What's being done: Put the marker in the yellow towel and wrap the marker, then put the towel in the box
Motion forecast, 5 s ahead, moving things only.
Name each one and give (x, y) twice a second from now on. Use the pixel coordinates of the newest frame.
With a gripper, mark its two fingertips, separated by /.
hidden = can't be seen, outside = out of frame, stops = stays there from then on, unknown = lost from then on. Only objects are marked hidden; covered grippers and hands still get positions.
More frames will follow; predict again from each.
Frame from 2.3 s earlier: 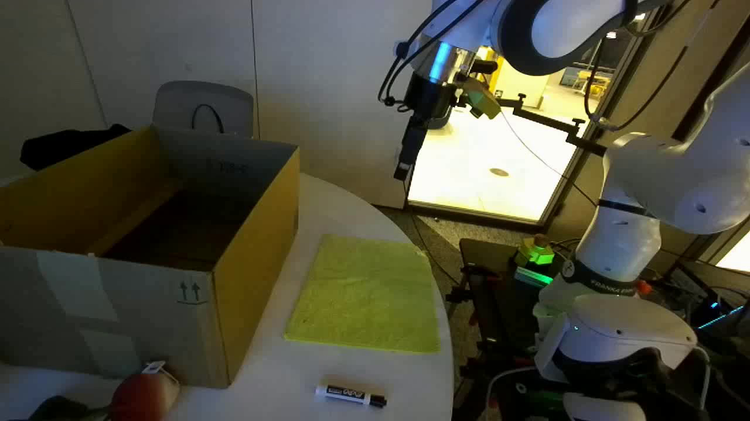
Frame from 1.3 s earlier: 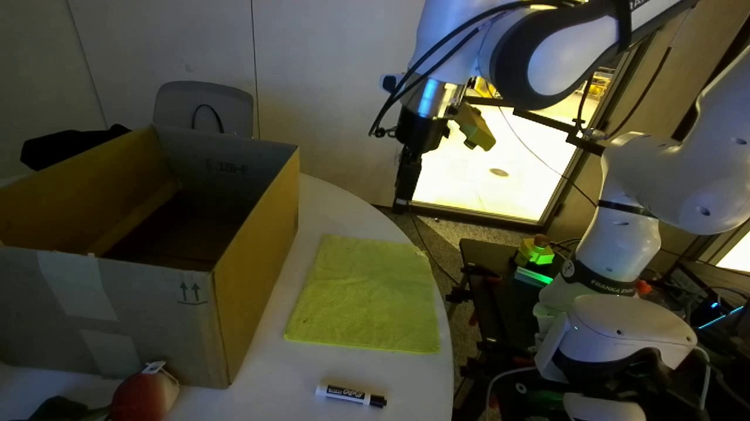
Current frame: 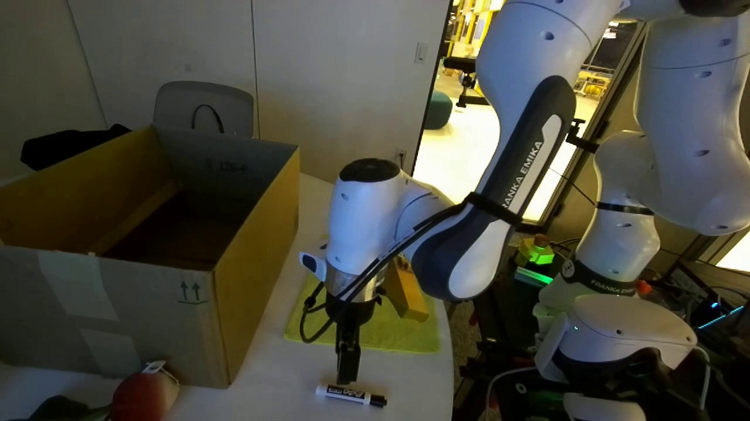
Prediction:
black and white marker: (350, 396) (350, 396) (350, 396) (350, 396) (350, 393) (349, 366) (350, 331) (354, 297) (356, 281) stops
gripper: (340, 335)/(343, 379) (339, 362)/(346, 409) (341, 371)/(348, 418) (336, 374)/(342, 409) (335, 391)/(337, 404) (336, 373)/(339, 385) (329, 317)/(330, 326) (339, 285)/(338, 293) (351, 278)/(350, 285) (352, 278)/(350, 287) (352, 260)/(346, 284)

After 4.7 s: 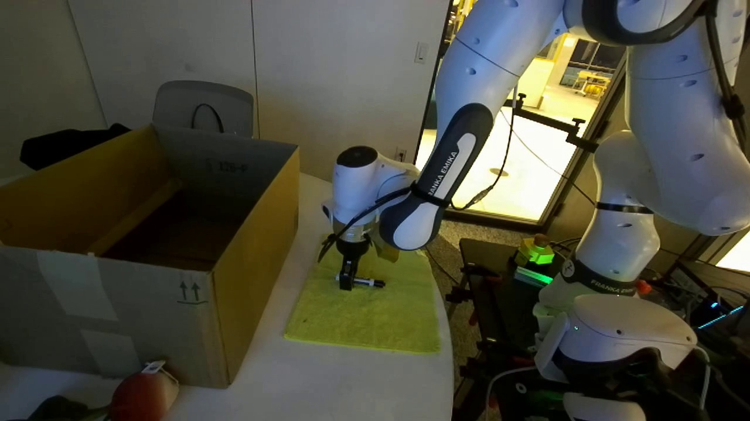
yellow towel: (366, 295) (366, 295) (366, 295) (365, 296) (365, 297) (366, 293) (367, 287) (369, 281) (371, 274) stops
gripper: (353, 271)/(349, 287) (349, 261)/(342, 290) (344, 298)/(341, 331) (346, 314)/(347, 350) (344, 316)/(346, 349) (342, 325)/(343, 339) (341, 311)/(341, 315) (339, 264)/(338, 267) (352, 246)/(350, 248) (360, 242)/(351, 255) (372, 231)/(357, 253)

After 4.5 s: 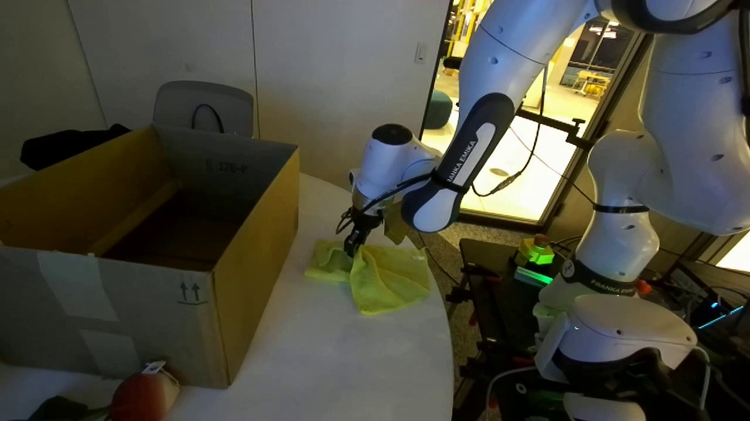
yellow towel: (371, 274) (371, 274) (371, 274) (371, 274) (371, 274) (371, 274) (371, 273) (369, 273) (366, 271) (363, 266) (357, 259)
gripper: (360, 243)/(351, 255) (371, 231)/(356, 253) (390, 231)/(378, 252) (407, 242)/(400, 265) (415, 250)/(410, 273) (418, 256)/(415, 280) (415, 261)/(414, 285) (411, 262)/(410, 282) (403, 266)/(403, 273) (393, 252)/(393, 253) (375, 235)/(375, 235)

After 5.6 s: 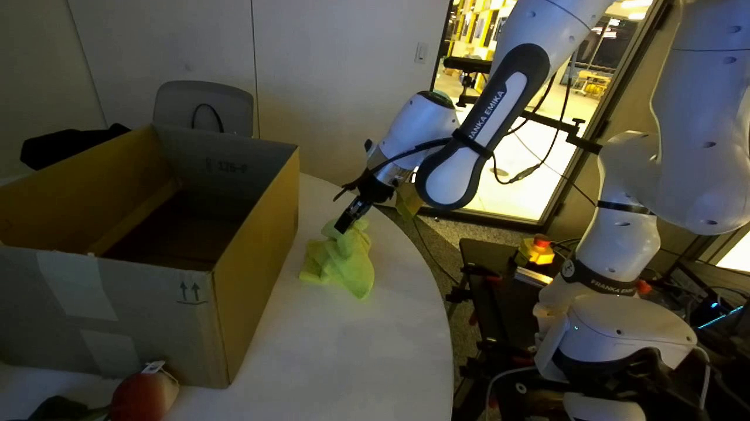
yellow towel: (341, 257) (332, 258) (326, 256) (322, 254) (320, 251) (318, 249) (318, 249) (318, 249) (318, 249) (318, 250) (312, 245)
gripper: (344, 229)/(344, 230) (324, 240)/(324, 240) (311, 246)/(311, 246) (321, 237)/(321, 237) (329, 237)/(321, 238) (337, 204)/(314, 206) (331, 181)/(303, 189) (333, 188)/(311, 204) (341, 212)/(329, 235) (335, 233)/(325, 257) (324, 233)/(315, 256)

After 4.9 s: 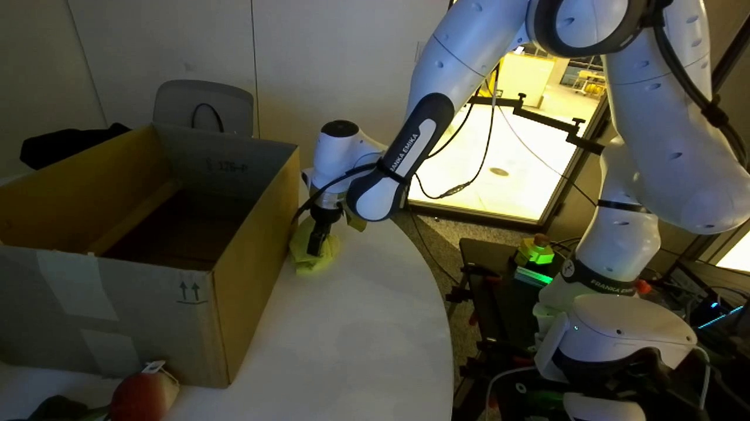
yellow towel: (312, 246) (313, 244) (313, 244) (317, 241) (322, 232) (325, 204) (299, 130) (259, 181) (220, 233) (205, 253) (207, 251)
gripper: (325, 233)/(316, 256) (320, 239)/(312, 261) (318, 242)/(313, 261) (319, 243)/(318, 249) (328, 234)/(328, 237) (335, 204)/(334, 206) (309, 124)/(306, 126) (250, 84)/(245, 85) (210, 145)/(200, 148) (229, 153)/(202, 165) (271, 129)/(247, 144)

